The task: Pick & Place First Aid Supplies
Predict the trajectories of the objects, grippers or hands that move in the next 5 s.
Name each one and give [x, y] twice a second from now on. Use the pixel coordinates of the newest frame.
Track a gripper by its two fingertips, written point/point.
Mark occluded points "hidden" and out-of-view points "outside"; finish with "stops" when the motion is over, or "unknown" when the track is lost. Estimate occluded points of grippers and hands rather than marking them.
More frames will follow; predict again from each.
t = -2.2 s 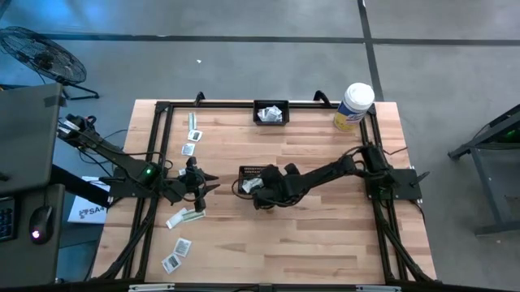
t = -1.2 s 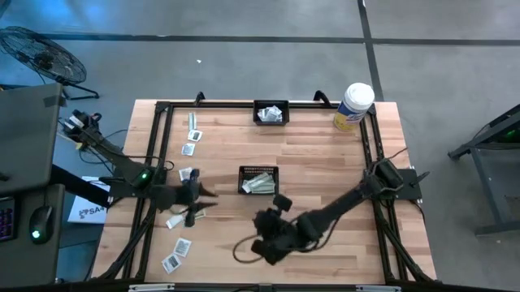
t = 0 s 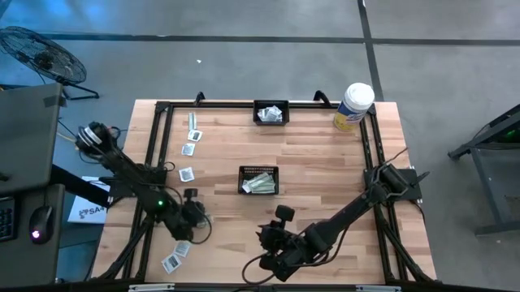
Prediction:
green-printed wrapped bandage: [197, 217] [232, 220] [238, 214] [242, 214] [247, 214] [253, 194] [256, 179] stops
white wrapped bandage: hidden [177, 218] [177, 218] [177, 218] [177, 218] [177, 218] hidden hidden hidden [190, 221] [216, 222]
robot's left gripper: [204, 212]/[204, 218] [233, 213]/[233, 219] [237, 211]/[237, 217] [228, 188]/[229, 194] [218, 185]/[220, 191] [212, 181]/[214, 187] [212, 182]/[214, 188] [198, 218]/[197, 225] [169, 215]/[170, 221] [188, 216]/[188, 222] [220, 216]/[220, 222]
robot's right gripper: [257, 231]/[259, 226] [253, 230]/[255, 225] [244, 216]/[250, 208] [244, 214]/[248, 208] [249, 213]/[249, 213] [259, 180]/[259, 180] [260, 177]/[262, 175] [260, 190]/[265, 185] [253, 244]/[255, 239] [244, 244]/[245, 239] [232, 243]/[234, 237]

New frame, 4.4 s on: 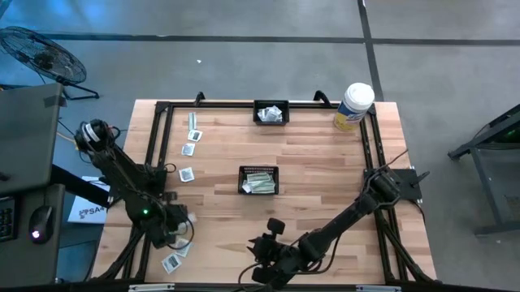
white wrapped bandage: [185, 221] [211, 222] [232, 223] [231, 223] [231, 222] [232, 221] hidden hidden hidden hidden [258, 183]
robot's left gripper: [181, 213]/[181, 219] [214, 215]/[214, 221] [224, 216]/[224, 222] [207, 193]/[209, 200] [206, 192]/[208, 198] [206, 191]/[208, 198] [205, 195]/[206, 202] [202, 204]/[202, 210] [201, 204]/[201, 211] [201, 209]/[201, 215] [189, 234]/[187, 241]
robot's right gripper: [248, 245]/[249, 240] [235, 240]/[236, 235] [232, 237]/[235, 231] [219, 241]/[220, 234] [222, 231]/[224, 225] [228, 222]/[228, 222] [226, 216]/[226, 215] [244, 177]/[244, 177] [245, 180]/[248, 177] [234, 220]/[238, 215] [242, 241]/[245, 235]

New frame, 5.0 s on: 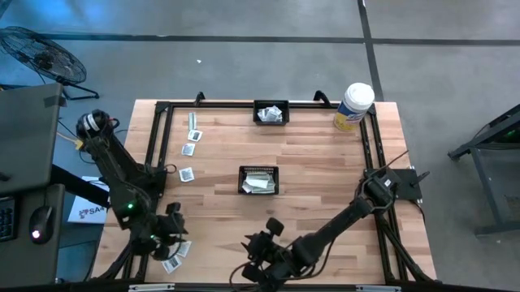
square wipe packet with fine print: [182, 247] [200, 241] [218, 234] [231, 228] [234, 224] stops
square wipe packet with dark label: [171, 263] [189, 256] [206, 250] [219, 244] [225, 239] [230, 239] [233, 245] [235, 252] [236, 248] hidden hidden
robot's left gripper: [189, 234]/[187, 241] [180, 246]/[178, 252] [205, 244]/[203, 250] [233, 219]/[233, 225] [224, 212]/[223, 219] [217, 196]/[218, 203] [216, 193]/[218, 200] stops
robot's right gripper: [242, 241]/[245, 235] [243, 243]/[246, 238] [241, 248]/[243, 242] [233, 259]/[235, 253] [229, 242]/[231, 234] [230, 247]/[231, 239] [230, 251]/[232, 243] [235, 250]/[236, 243] [238, 243]/[239, 243] [241, 183]/[241, 182] [269, 107]/[269, 107]

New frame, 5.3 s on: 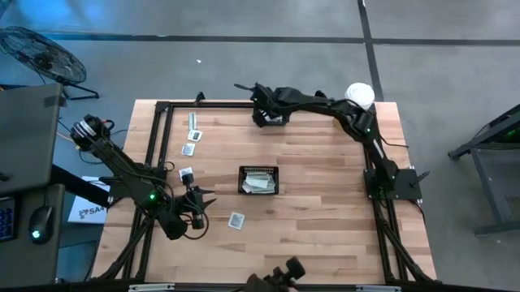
square wipe packet with fine print: [236, 221] [236, 221] [236, 221] [236, 221] [236, 221] [236, 221] [236, 221] hidden [240, 247] [243, 237] [249, 193]
robot's left gripper: [215, 191]/[216, 198] [215, 191]/[216, 198] [215, 193]/[216, 200] [216, 194]/[218, 200] [220, 188]/[222, 194] [222, 191]/[223, 197] [222, 192]/[223, 198] [230, 196]/[231, 203] [229, 206]/[229, 213] [229, 210]/[229, 217] [211, 205]/[211, 212]
robot's right gripper: [272, 109]/[272, 109] [270, 110]/[270, 110] [270, 109]/[271, 109] [264, 122]/[269, 116] [234, 229]/[236, 220] [229, 230]/[231, 222] [229, 230]/[231, 223] [235, 230]/[235, 230] [236, 258]/[236, 258] [234, 255]/[234, 255] [242, 200]/[242, 200]

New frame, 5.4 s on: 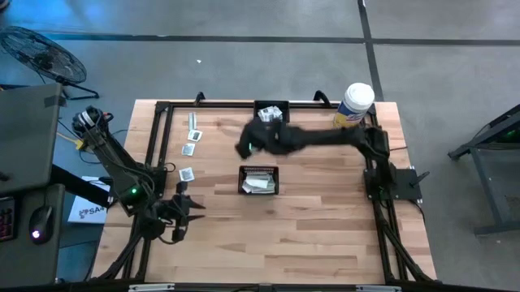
square wipe packet with fine print: [255, 147] hidden hidden hidden [271, 114] hidden hidden hidden [269, 113] stops
robot's left gripper: [206, 208]/[205, 215] [206, 203]/[206, 210] [206, 197]/[207, 204] [203, 188]/[204, 194] [203, 183]/[205, 189] [202, 183]/[204, 189] [202, 183]/[204, 190] [203, 184]/[205, 190] [199, 194]/[200, 200] [190, 206]/[190, 217] [189, 183]/[193, 190]
robot's right gripper: [252, 135]/[252, 135] [265, 110]/[265, 110] [264, 111]/[268, 110] [269, 108]/[273, 107] [269, 112]/[272, 111] [268, 109]/[271, 108] [252, 120]/[255, 119] [239, 182]/[242, 179] [243, 208]/[245, 204] [246, 220]/[249, 216] [247, 222]/[249, 219]

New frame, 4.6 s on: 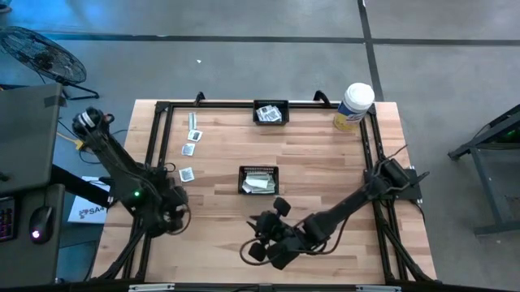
square wipe packet with fine print: [186, 174] hidden hidden hidden hidden [231, 218] [233, 219] [240, 220] [247, 198] [255, 159] [263, 121]
robot's left gripper: [189, 199]/[191, 209] [187, 180]/[191, 187] [182, 175]/[186, 181] [182, 176]/[186, 180] [200, 179]/[200, 179] [223, 217]/[223, 217] [230, 222]/[230, 222] [231, 218]/[230, 221] [218, 194]/[219, 203] [218, 181]/[221, 189] [218, 176]/[222, 184]
robot's right gripper: [247, 221]/[250, 217] [247, 223]/[249, 219] [247, 224]/[249, 221] [247, 227]/[249, 224] [249, 241]/[250, 237] [242, 226]/[242, 216] [238, 220]/[238, 213] [238, 222]/[238, 221] [259, 170]/[259, 170] [269, 110]/[269, 110] [272, 112]/[273, 112]

